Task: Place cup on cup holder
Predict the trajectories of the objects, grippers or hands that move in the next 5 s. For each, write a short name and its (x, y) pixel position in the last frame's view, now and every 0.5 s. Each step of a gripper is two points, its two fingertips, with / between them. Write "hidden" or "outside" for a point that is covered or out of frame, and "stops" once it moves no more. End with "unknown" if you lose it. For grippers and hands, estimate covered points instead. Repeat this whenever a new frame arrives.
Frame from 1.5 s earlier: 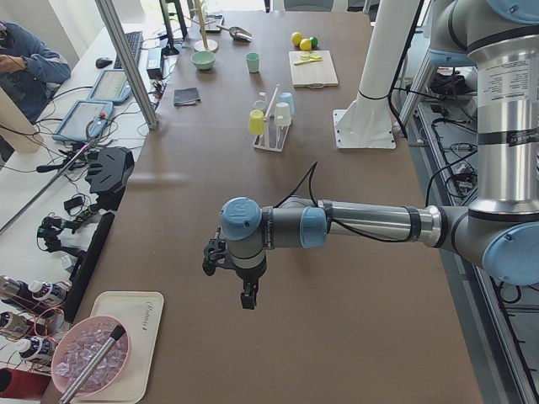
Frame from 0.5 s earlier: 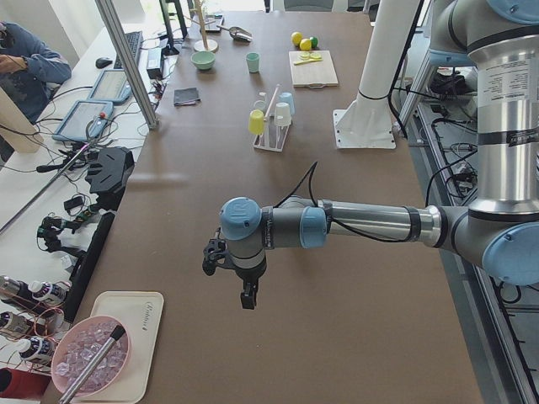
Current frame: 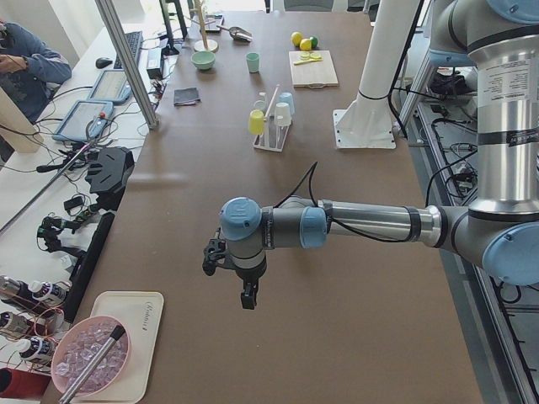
robot's left gripper: (253, 304)/(258, 273) (252, 303)/(258, 273) (252, 304)/(258, 273) (252, 304)/(258, 273) (246, 298)/(253, 268) (227, 273)/(238, 247) (221, 253)/(235, 231) (229, 241)/(242, 221) (245, 228)/(257, 209) (258, 219)/(271, 203) (263, 212)/(279, 199)
robot's right gripper: (267, 13)/(266, 5) (267, 13)/(266, 5) (267, 13)/(266, 5) (265, 11)/(264, 4) (260, 14)/(257, 8) (255, 26)/(251, 20) (247, 43)/(242, 36) (238, 57)/(232, 50) (241, 61)/(233, 54) (245, 64)/(235, 57) (246, 69)/(236, 62)

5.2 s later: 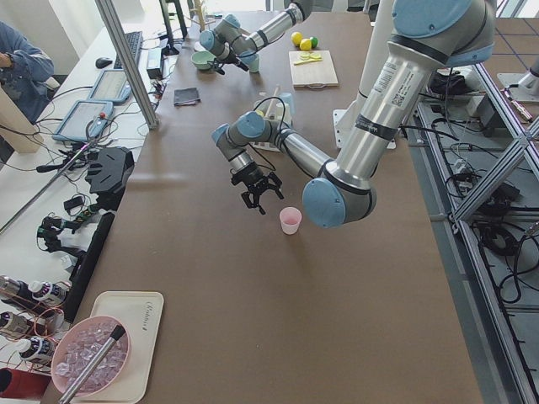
pink cup: (291, 221) (291, 221) (291, 221) (291, 221) (291, 221) (290, 218) (288, 213) (283, 194) (277, 169) (271, 143) (265, 114)
green cup: (253, 62) (253, 62) hidden hidden hidden hidden hidden hidden hidden hidden (234, 50)
robot's left gripper: (265, 214)/(282, 200) (270, 221)/(287, 206) (277, 224)/(293, 209) (285, 226)/(301, 210) (288, 230)/(304, 214) (288, 232)/(304, 216) (288, 227)/(300, 217) (285, 202)/(298, 193) (274, 177)/(286, 169) (263, 140)/(276, 132) (255, 119)/(268, 112)
robot's right gripper: (246, 70)/(236, 63) (248, 71)/(238, 65) (250, 71)/(239, 65) (253, 69)/(242, 64) (256, 70)/(245, 65) (256, 68)/(245, 64) (257, 67)/(246, 63) (258, 66)/(247, 61) (258, 64)/(248, 60) (253, 57)/(245, 53) (243, 52)/(235, 48)

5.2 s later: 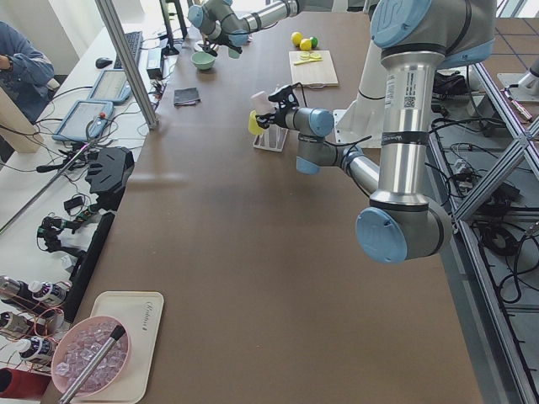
pink cup: (262, 103) (281, 103) (282, 103) (281, 102) (282, 103) (283, 104) (283, 106) (282, 109) (282, 112) (282, 118) (283, 124)
green cup: (234, 50) (216, 47) (212, 43) (209, 39) (217, 50) (225, 62) (233, 73) (244, 80) (254, 88) stops
robot's left gripper: (259, 117)/(271, 109) (276, 117)/(286, 109) (275, 117)/(284, 108) (276, 115)/(285, 107) (277, 116)/(285, 108) (277, 118)/(285, 110) (277, 117)/(285, 108) (277, 120)/(285, 111) (276, 123)/(284, 114) (275, 126)/(285, 116) (275, 127)/(287, 115)
robot's right gripper: (238, 52)/(229, 48) (223, 53)/(214, 49) (218, 47)/(209, 43) (215, 46)/(205, 42) (218, 60)/(207, 56) (225, 71)/(215, 68) (240, 79)/(228, 78) (251, 86)/(240, 86) (257, 90)/(245, 90) (261, 91)/(249, 91) (262, 91)/(250, 91)

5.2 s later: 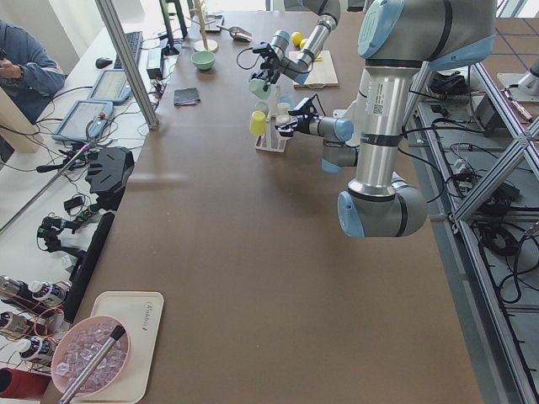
green cup: (259, 88) (261, 94) (263, 99) stops
robot's left gripper: (275, 127)/(288, 114) (281, 133)/(293, 120) (294, 148)/(308, 136) (285, 188)/(297, 173) (270, 234)/(272, 214) (258, 257)/(248, 232) (262, 294)/(246, 265) (259, 327)/(254, 292) (247, 324)/(251, 288) (233, 301)/(241, 269) (232, 297)/(241, 265)
robot's right gripper: (262, 91)/(250, 91) (262, 90)/(250, 90) (262, 86)/(247, 87) (251, 81)/(237, 81) (232, 82)/(224, 76) (224, 76)/(219, 67) (230, 58)/(229, 48) (245, 36)/(242, 26) (261, 19)/(257, 10) (273, 8)/(269, 0) (274, 6)/outside

